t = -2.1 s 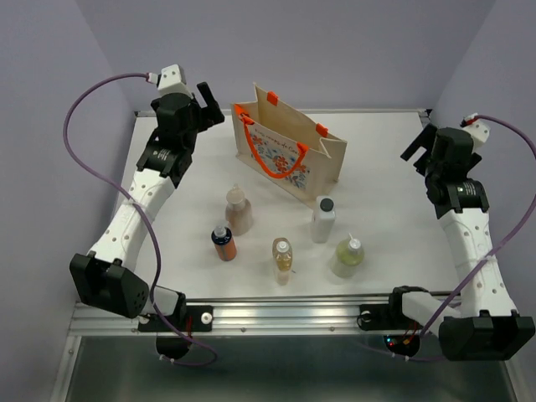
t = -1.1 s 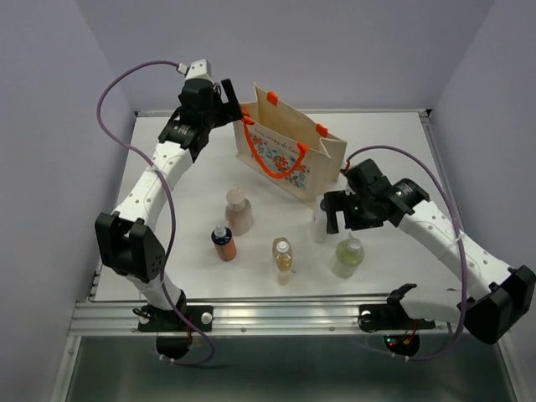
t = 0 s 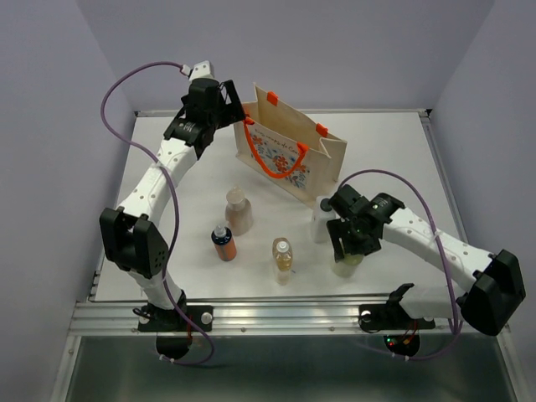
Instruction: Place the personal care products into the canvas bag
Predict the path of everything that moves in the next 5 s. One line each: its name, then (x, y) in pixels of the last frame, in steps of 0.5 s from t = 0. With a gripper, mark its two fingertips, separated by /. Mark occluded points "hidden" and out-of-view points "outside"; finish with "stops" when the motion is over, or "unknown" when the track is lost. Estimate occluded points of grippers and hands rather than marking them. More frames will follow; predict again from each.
green pump bottle: (348, 256) (355, 224) (347, 174) (292, 124) (309, 138) (311, 155) (313, 160) (314, 162) hidden hidden hidden
robot's left gripper: (212, 117)/(240, 109) (220, 116)/(247, 109) (234, 116)/(249, 112) (241, 115)/(242, 115) (241, 110)/(242, 110) (239, 112)/(241, 112) (238, 112)/(239, 112) (239, 111)/(241, 111) (236, 111)/(238, 111) (231, 114)/(232, 113) (235, 112)/(237, 112)
robot's right gripper: (340, 258)/(363, 253) (346, 230)/(375, 226) (349, 176)/(381, 172) (283, 113)/(311, 105) (293, 131)/(317, 125) (293, 159)/(313, 147) (307, 159)/(327, 148) (291, 168)/(307, 156) (299, 181)/(316, 167) (314, 174)/(333, 162) (314, 165)/(335, 152)

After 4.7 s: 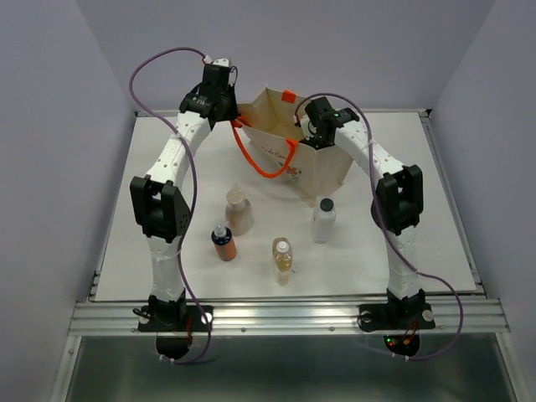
white bottle with dark cap: (322, 219) (322, 219) (322, 219) (322, 219) (324, 219) (313, 176) (305, 136) (305, 121) hidden hidden hidden
robot's left gripper: (231, 114)/(232, 113) (240, 111)/(241, 111) (242, 110)/(243, 110) (245, 109)/(247, 109) (246, 110)/(247, 110) (246, 109)/(248, 109) (247, 109)/(248, 109) (249, 106)/(250, 106) stops
robot's right gripper: (316, 174)/(335, 161) (310, 147)/(334, 133) (316, 140)/(343, 126) (313, 206)/(341, 200) (321, 214)/(335, 212) (315, 199)/(330, 193) (298, 100)/(314, 94) (299, 136)/(312, 129) (301, 158)/(311, 149) (307, 167)/(317, 158) (310, 168)/(320, 158)

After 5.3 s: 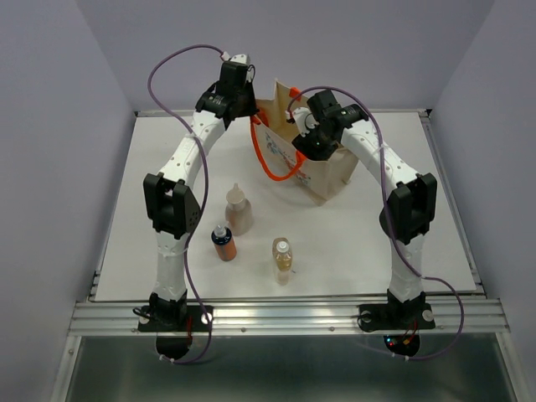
clear bottle of yellow liquid: (282, 260) (282, 260) (282, 260) (282, 260) (282, 260) (282, 260) (283, 260) (286, 254) (298, 157) (325, 116) (312, 116)
robot's right gripper: (313, 168)/(323, 158) (314, 160)/(334, 142) (310, 128)/(335, 110) (258, 182)/(282, 163) (259, 234)/(286, 218) (272, 246)/(300, 232) (276, 265)/(303, 253) (279, 255)/(297, 247) (297, 137)/(318, 132) (318, 107)/(335, 100) (308, 112)/(320, 99)

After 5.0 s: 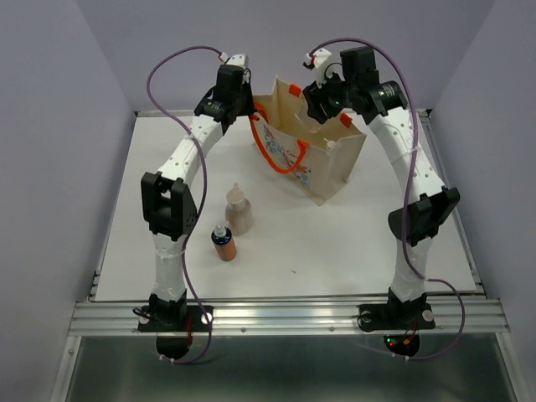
clear bottle of yellow liquid: (312, 116) (301, 126) (302, 136) (303, 142) (303, 142) (303, 142) hidden (303, 142) stops
robot's right gripper: (308, 112)/(320, 99) (299, 124)/(309, 113) (302, 138)/(311, 128) (303, 141)/(312, 130) (300, 128)/(315, 112) (296, 92)/(317, 68) (255, 176)/(263, 148) (246, 212)/(248, 184) (240, 219)/(238, 193) (235, 225)/(229, 203) (234, 222)/(230, 205)

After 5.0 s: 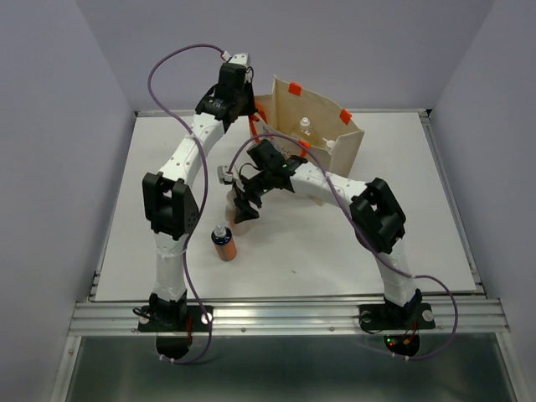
beige pump bottle: (239, 212) (250, 161) (280, 114) (287, 130) (290, 144) hidden hidden (293, 149) hidden (293, 149) (293, 149)
robot's right gripper: (234, 222)/(230, 205) (241, 167)/(250, 148) (278, 85)/(299, 78) (276, 124)/(294, 119) (276, 138)/(293, 133) (277, 146)/(294, 141) (274, 145)/(296, 138) (274, 118)/(298, 105) (237, 191)/(240, 159) (235, 232)/(229, 204) (229, 252)/(219, 227)

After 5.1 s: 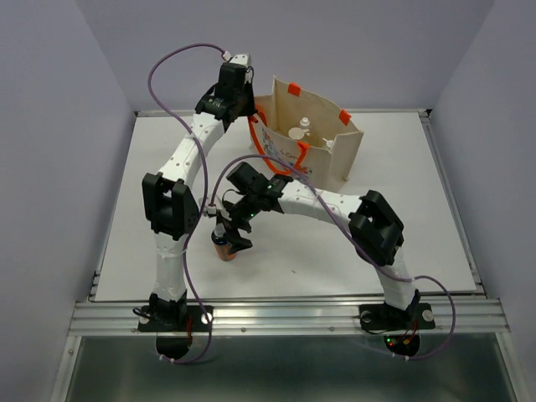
orange and navy pump bottle: (224, 243) (230, 224) (245, 177) (294, 86) (284, 116) (275, 125) (274, 126) (274, 125) (273, 125) (271, 126) hidden
robot's right gripper: (227, 254)/(217, 229) (221, 249)/(215, 233) (238, 181)/(244, 163) (285, 79)/(302, 71) (274, 109)/(289, 102) (264, 123)/(277, 115) (264, 122)/(277, 115) (263, 122)/(277, 114) (265, 111)/(279, 105) (262, 119)/(277, 113) (263, 123)/(281, 115)

